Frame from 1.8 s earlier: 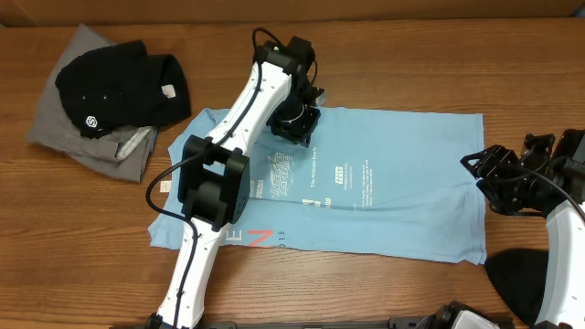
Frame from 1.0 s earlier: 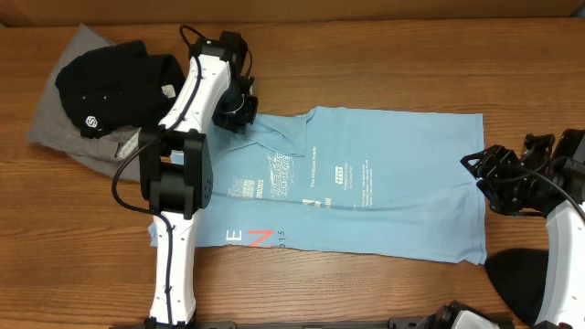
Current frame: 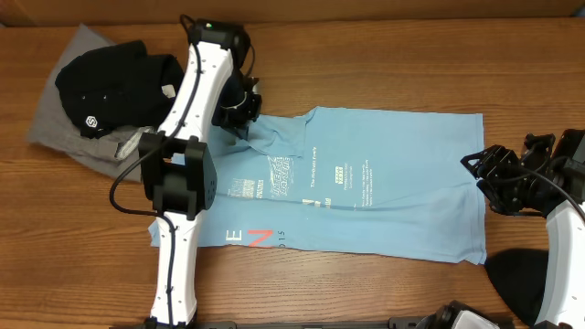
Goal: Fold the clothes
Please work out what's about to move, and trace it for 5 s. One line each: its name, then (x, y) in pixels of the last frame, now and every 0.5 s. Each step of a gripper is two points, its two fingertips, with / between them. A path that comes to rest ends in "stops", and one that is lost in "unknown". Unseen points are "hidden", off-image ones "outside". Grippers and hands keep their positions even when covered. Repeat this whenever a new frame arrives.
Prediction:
robot's left gripper: (247, 138)/(248, 138) (244, 139)/(255, 141) (207, 115)/(220, 114) (219, 114)/(220, 114) (210, 115)/(219, 112) (232, 110)/(246, 110) (235, 122)/(237, 122) (236, 138)/(241, 138) (269, 134)/(276, 135) (279, 130)/(293, 135) (284, 136)/(287, 138)

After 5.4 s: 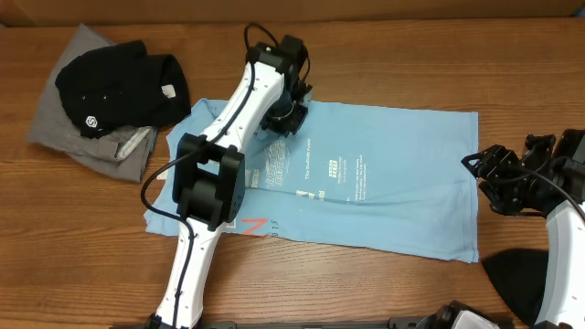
robot's left gripper: (284, 132)/(286, 132) (285, 131)/(287, 132) (272, 133)/(285, 138) (245, 111)/(261, 114) (258, 118)/(261, 119) (239, 119)/(240, 119) (229, 134)/(234, 135) (230, 135)/(240, 136) (212, 136)/(230, 137) (223, 139)/(238, 139) (230, 146)/(231, 146)

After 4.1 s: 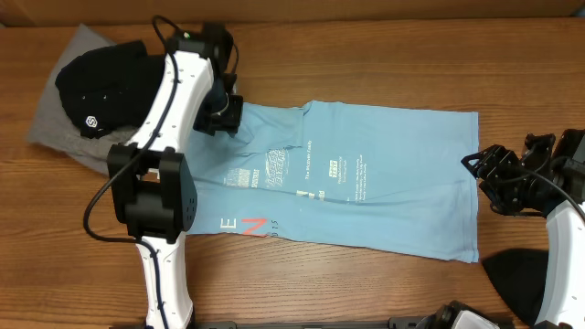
robot's left gripper: (215, 135)/(233, 135) (224, 141)/(238, 141) (230, 147)/(231, 147) (226, 151)/(227, 151) (221, 147)/(221, 147) (193, 146)/(233, 145) (195, 107)/(224, 102) (198, 106)/(229, 104) (197, 113)/(228, 110) stops
robot's right gripper: (462, 161)/(480, 183) (462, 161)/(480, 183) (462, 161)/(480, 182) (462, 161)/(480, 182) (462, 161)/(480, 182) (464, 158)/(482, 179) (459, 127)/(477, 145) (462, 104)/(482, 120) (464, 107)/(484, 123) (456, 110)/(471, 120) (461, 120)/(461, 120)

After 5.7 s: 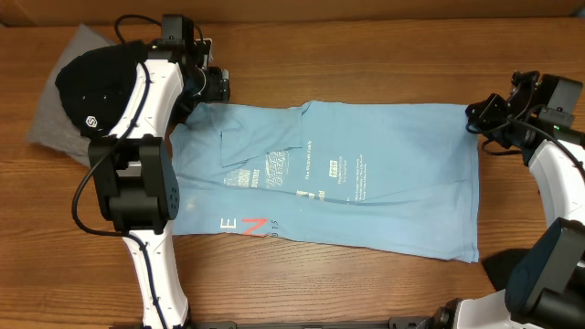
light blue T-shirt: (324, 175) (324, 175) (323, 176) (321, 179) (319, 194) (316, 201) stops
robot's left gripper: (199, 93)/(228, 91) (213, 101)/(225, 102) (210, 99)/(210, 99) (204, 115)/(205, 115) (187, 142)/(188, 142) (176, 144)/(176, 144) (166, 150)/(179, 149) (147, 131)/(168, 129) (179, 170)/(200, 166) (181, 174)/(203, 171) (181, 174)/(203, 170)
robot's right gripper: (468, 111)/(468, 111) (465, 116)/(465, 117) (477, 120)/(477, 120) (485, 143)/(485, 143) (493, 166)/(493, 166) (500, 195)/(500, 195) (495, 196)/(508, 210) (470, 171)/(482, 186) (432, 179)/(450, 192) (424, 197)/(438, 208) (439, 229)/(439, 229)

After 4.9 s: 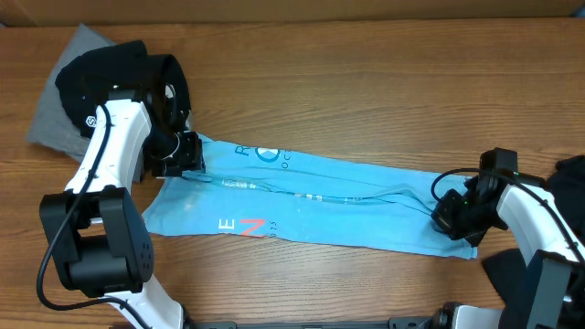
robot's left gripper: (181, 174)/(203, 170) (180, 170)/(207, 165) (183, 171)/(209, 166) (183, 171)/(209, 166) (183, 171)/(209, 166) (183, 171)/(209, 165) (185, 173)/(211, 168) (199, 171)/(212, 169) (203, 175)/(203, 175) (196, 172)/(197, 171) (181, 181)/(202, 177)
robot's right gripper: (434, 228)/(435, 228) (449, 198)/(470, 219) (450, 210)/(455, 215) (442, 203)/(451, 214) (444, 219)/(444, 220) (453, 214)/(475, 234) (444, 197)/(462, 214) (436, 181)/(452, 197) (445, 182)/(463, 199) (446, 183)/(463, 201) (468, 183)/(490, 212)

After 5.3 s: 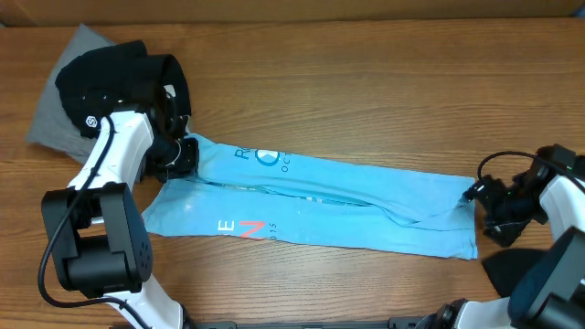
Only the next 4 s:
robot's right gripper: (459, 203)/(483, 233) (453, 207)/(477, 233) (464, 204)/(479, 220) (453, 208)/(464, 219) (468, 209)/(468, 209) (472, 204)/(472, 204) (470, 194)/(470, 194) (476, 217)/(489, 232) (478, 196)/(497, 216)

